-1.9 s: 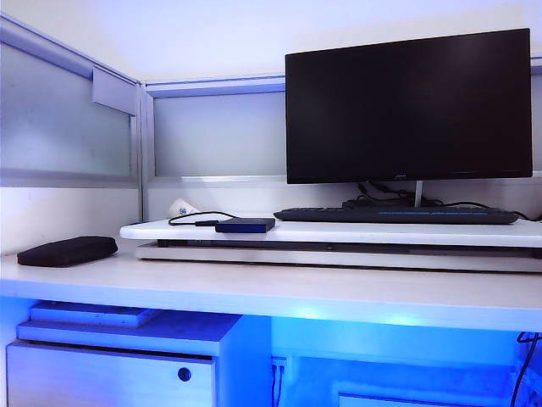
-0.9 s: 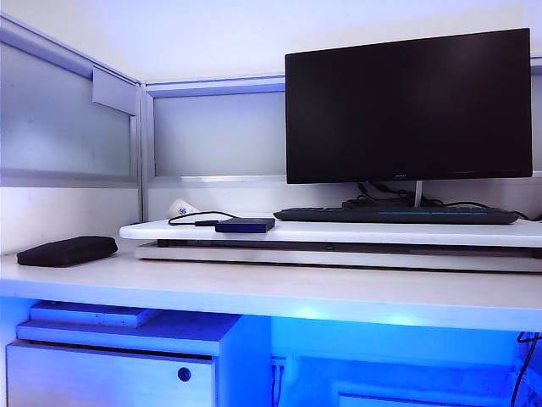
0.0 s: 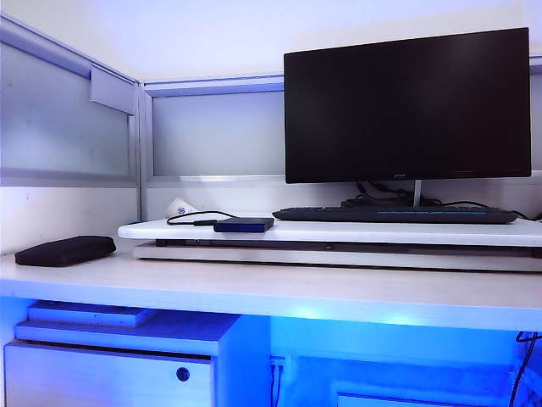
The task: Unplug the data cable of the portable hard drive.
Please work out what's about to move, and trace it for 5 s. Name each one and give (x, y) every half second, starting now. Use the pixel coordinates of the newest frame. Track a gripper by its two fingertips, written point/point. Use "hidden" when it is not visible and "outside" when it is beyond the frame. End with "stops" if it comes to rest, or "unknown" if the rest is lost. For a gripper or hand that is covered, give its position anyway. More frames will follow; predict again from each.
black portable hard drive: (245, 225) (245, 225) (245, 225) (245, 225) (245, 225) (245, 225) (245, 225) (245, 225) (245, 225) (245, 221) (258, 208)
black USB data cable: (203, 218) (203, 218) (203, 218) (203, 218) (203, 218) (203, 218) (203, 218) (203, 218) (203, 218) (204, 217) (215, 212)
robot's left gripper: outside outside (145, 95)/(156, 19) (190, 172)/(203, 109) (213, 225)/(226, 170) (221, 239)/(234, 187) (229, 243)/(241, 193) (230, 243)/(242, 197) (232, 240)/(239, 213) (235, 224)/(237, 219) (247, 209)/(247, 205)
robot's right gripper: outside outside outside outside/(506, 13) (428, 8)/(474, 49) (417, 32)/(463, 69) (407, 32)/(451, 68) (405, 42)/(449, 77) (406, 42)/(449, 77) (405, 42)/(449, 78) (355, 52)/(393, 86)

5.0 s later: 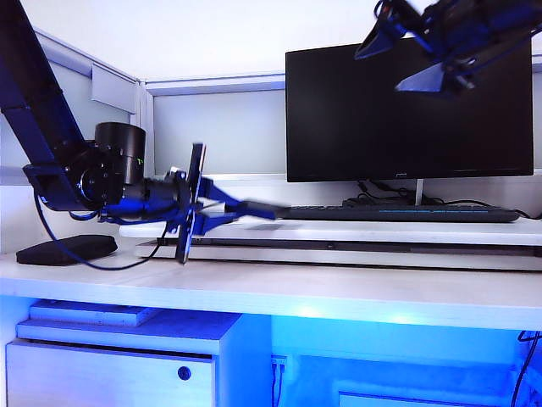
black portable hard drive: (257, 209) (272, 176) (284, 153) (289, 139) (290, 130) (288, 125) (288, 123) (297, 124) (289, 135) (292, 137) (291, 141)
black USB data cable: (213, 213) (241, 200) (269, 189) (285, 181) (295, 175) (301, 168) (307, 165) (316, 164) (384, 129) (395, 131) (397, 157)
robot's left gripper: (246, 212)/(246, 207) (256, 179)/(256, 174) (267, 159)/(267, 154) (269, 147)/(269, 142) (269, 138)/(269, 133) (269, 138)/(268, 133) (269, 138)/(268, 133) (277, 138)/(276, 133) (275, 138)/(274, 133) (269, 145)/(269, 140) (265, 150)/(264, 145)
robot's right gripper: (357, 51)/(395, 85) (324, 84)/(355, 119) (304, 90)/(329, 130) (293, 84)/(317, 122) (288, 99)/(303, 121) (292, 101)/(298, 109) (303, 100)/(306, 105) (322, 105)/(325, 109) (352, 94)/(353, 96) (398, 90)/(400, 91) (416, 99)/(418, 101)

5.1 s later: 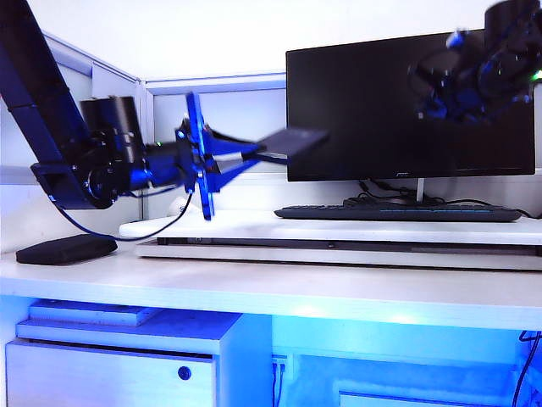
black portable hard drive: (286, 146) (248, 188) (234, 199) (230, 210) (229, 217) stops
black USB data cable: (406, 165) (408, 189) (413, 218) stops
robot's left gripper: (264, 156)/(264, 151) (234, 193)/(235, 189) (223, 197)/(225, 194) (219, 205)/(228, 192) (208, 214)/(232, 193) (190, 215)/(226, 208) (189, 115)/(213, 112) (173, 37)/(199, 29) outside outside outside
robot's right gripper: (418, 109)/(420, 110) (410, 129)/(441, 147) (413, 163)/(447, 182) (412, 167)/(446, 187) (410, 167)/(444, 187) (410, 169)/(445, 185) (415, 111)/(451, 125) outside outside outside outside

